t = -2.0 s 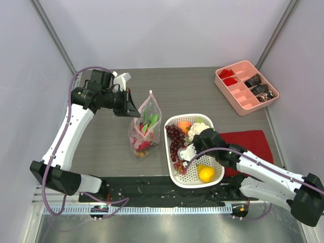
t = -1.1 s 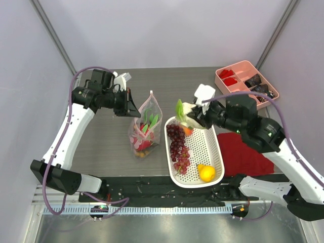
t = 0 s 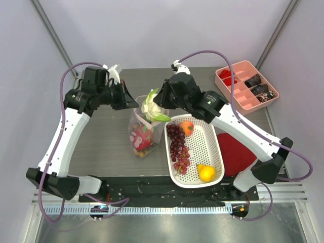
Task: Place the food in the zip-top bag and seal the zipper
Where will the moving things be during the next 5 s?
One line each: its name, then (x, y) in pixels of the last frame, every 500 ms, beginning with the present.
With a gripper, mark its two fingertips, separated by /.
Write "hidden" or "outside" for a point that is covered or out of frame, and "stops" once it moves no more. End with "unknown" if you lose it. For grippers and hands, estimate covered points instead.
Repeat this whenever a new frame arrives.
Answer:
clear zip-top bag: (147, 126) (147, 126) (147, 125) (147, 123) (147, 113) (149, 114) (147, 118) stops
white cauliflower with green leaves: (154, 107) (149, 117) (145, 121) (145, 120) (145, 114) (146, 115) (143, 116) stops
dark purple grape bunch: (176, 141) (176, 141) (176, 141) (176, 141) (176, 141) (176, 141) (176, 141) (176, 141) (176, 141) (175, 140) (176, 118)
pink dragon fruit: (142, 136) (142, 138) (142, 139) (143, 138) (149, 131) (147, 131) (141, 133) stops
robot's left gripper: (138, 105)/(138, 105) (138, 106)/(138, 105) (139, 106)/(139, 106) (137, 106)/(137, 106) (131, 104)/(131, 104) (131, 98)/(131, 98) (133, 106)/(133, 106) stops
robot's right gripper: (156, 100)/(159, 100) (139, 111)/(154, 110) (158, 99)/(173, 93) (162, 113)/(162, 113) (156, 107)/(156, 107) (162, 97)/(162, 97) (165, 103)/(178, 97) (179, 127)/(191, 119) (172, 133)/(181, 125) (174, 130)/(176, 129) (183, 116)/(184, 116)

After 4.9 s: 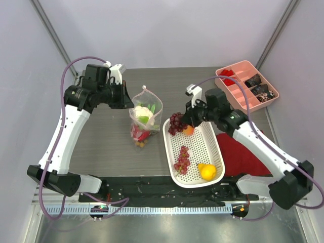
white cauliflower with green leaves: (142, 115) (144, 115) (145, 115) (145, 117) (144, 119) (142, 121) (141, 122) (141, 121) (140, 121) (139, 119) (137, 117)
dark purple grape bunch: (177, 124) (174, 97) (162, 80) (149, 98) (150, 101) (151, 106) (153, 109) (154, 115) (154, 120) (151, 121) (147, 121)
pink dragon fruit: (140, 133) (141, 133) (141, 132) (141, 133) (141, 135) (138, 136) (135, 137) (134, 137) (133, 137) (134, 138) (140, 138)
robot's left gripper: (133, 105)/(133, 105) (135, 105)/(135, 105) (137, 102)/(137, 102) (139, 101)/(139, 101) (137, 100)/(137, 100) (136, 100)/(136, 100) (136, 100)/(136, 100) (136, 100)/(136, 100) (136, 101)/(136, 101) (136, 101)/(136, 101) (129, 95)/(129, 95)
robot's right gripper: (181, 120)/(181, 120) (189, 92)/(189, 92) (163, 70)/(163, 70) (150, 91)/(150, 91) (149, 100)/(149, 100) (150, 117)/(152, 99) (165, 107)/(173, 95) (165, 110)/(173, 101) (166, 110)/(173, 102) (167, 118)/(168, 117) (153, 106)/(153, 106)

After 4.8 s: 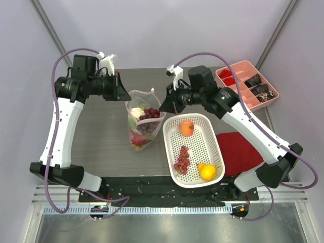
dark purple grape bunch: (149, 120) (144, 123) (144, 126) (149, 127) (151, 127) stops
orange peach: (186, 128) (188, 128) (189, 128) (189, 128) (189, 128) (189, 128) (189, 129) (189, 130) (189, 129) (169, 114) (146, 110)
robot's left gripper: (132, 98)/(132, 98) (130, 111)/(130, 111) (130, 106)/(130, 106) (133, 106)/(133, 106) (134, 101)/(134, 101) stops
robot's right gripper: (160, 110)/(160, 109) (150, 114)/(150, 114) (150, 107)/(150, 107) (157, 113)/(157, 112) (167, 111)/(178, 101) (186, 132)/(195, 119) (187, 137)/(193, 123) (187, 138)/(193, 124) (189, 135)/(194, 126) (177, 104)/(184, 92) (146, 117)/(151, 104)

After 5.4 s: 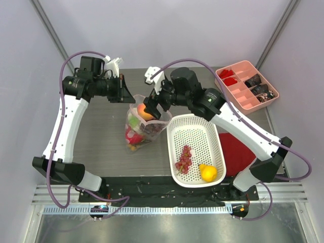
clear zip-top bag: (146, 123) (146, 123) (143, 119) (142, 120) (143, 121) (137, 118) (137, 127) (143, 131) (145, 131) stops
white cauliflower with green leaves: (138, 117) (137, 117) (136, 116) (133, 119) (134, 120) (132, 113) (133, 121) (141, 125) (143, 125) stops
dark purple grape bunch: (152, 128) (152, 128) (147, 125) (144, 124) (144, 124) (138, 126) (135, 136) (137, 142) (143, 141) stops
orange peach: (146, 111) (146, 111) (142, 109) (137, 104) hidden (146, 111) (147, 125) (152, 132) (158, 128) stops
pink dragon fruit: (135, 136) (134, 136) (138, 133) (147, 132) (150, 132) (134, 132) (132, 141) (142, 148) stops
robot's left gripper: (135, 101)/(135, 101) (135, 101)/(135, 101) (130, 95)/(130, 95) (136, 123)/(136, 123) (141, 118)/(141, 118) (134, 97)/(134, 97) (138, 106)/(138, 106) (140, 102)/(140, 102) (141, 104)/(141, 104) (141, 105)/(141, 105) (144, 106)/(144, 106)
robot's right gripper: (145, 110)/(154, 93) (163, 116)/(172, 106) (157, 112)/(157, 112) (143, 113)/(143, 113) (141, 109)/(141, 109) (133, 108)/(133, 108) (138, 113)/(138, 113) (136, 128)/(136, 128) (149, 136)/(156, 117) (175, 125)/(184, 108) (167, 126)/(171, 109)

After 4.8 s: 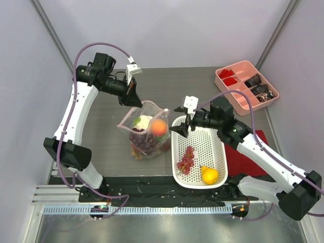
robot's left gripper: (143, 106)/(143, 106) (145, 106)/(145, 106) (145, 107)/(145, 107) (145, 107)/(145, 107) (145, 107)/(145, 107) (145, 107)/(145, 107) (145, 107)/(145, 108) (156, 102)/(160, 116) (167, 108)/(170, 119) (171, 114)/(171, 115) (164, 113)/(164, 114)
robot's right gripper: (170, 127)/(174, 110) (166, 120)/(169, 109) (166, 114)/(167, 111) (166, 118)/(168, 109) (168, 121)/(170, 111) (168, 121)/(169, 112) (167, 116)/(167, 116) stops

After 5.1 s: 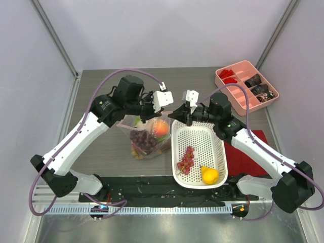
clear zip-top bag: (146, 133) (145, 134) (145, 133) (146, 132) (147, 132) (147, 131) (147, 131) (145, 129) (137, 116) (129, 100) (133, 124)
white cauliflower with green leaves: (144, 125) (146, 125) (146, 125) (146, 124) (146, 124) (148, 123) (148, 123) (144, 120) (133, 109) (124, 96) (134, 124)
dark purple grape bunch: (143, 140) (142, 138) (142, 137) (142, 135) (142, 134) (143, 133) (143, 133) (141, 130) (135, 118) (129, 104) (128, 129)
orange peach: (160, 128) (160, 127) (159, 126) (159, 125) (160, 125) (160, 124) (161, 124) (157, 120) (148, 105) (140, 91) (142, 132)
pink dragon fruit: (142, 147) (142, 146) (141, 145) (140, 144) (140, 143) (140, 142) (141, 141) (139, 140) (133, 130) (125, 112) (130, 110)
robot's left gripper: (161, 113)/(161, 114) (148, 114)/(149, 116) (134, 119)/(134, 120) (122, 121)/(123, 122) (113, 125)/(114, 127) (117, 109)/(128, 122) (142, 109)/(148, 120) (146, 118)/(146, 118) (134, 105)/(134, 105) (130, 84)/(130, 84) (130, 133)/(130, 133)
robot's right gripper: (169, 114)/(169, 114) (171, 113)/(171, 113) (171, 111)/(171, 111) (173, 111)/(173, 111) (173, 111)/(173, 111) (174, 111)/(174, 110) (173, 112)/(173, 112) (173, 114)/(173, 112) (171, 119)/(179, 101) (175, 115)/(186, 99) (179, 116)/(190, 101)

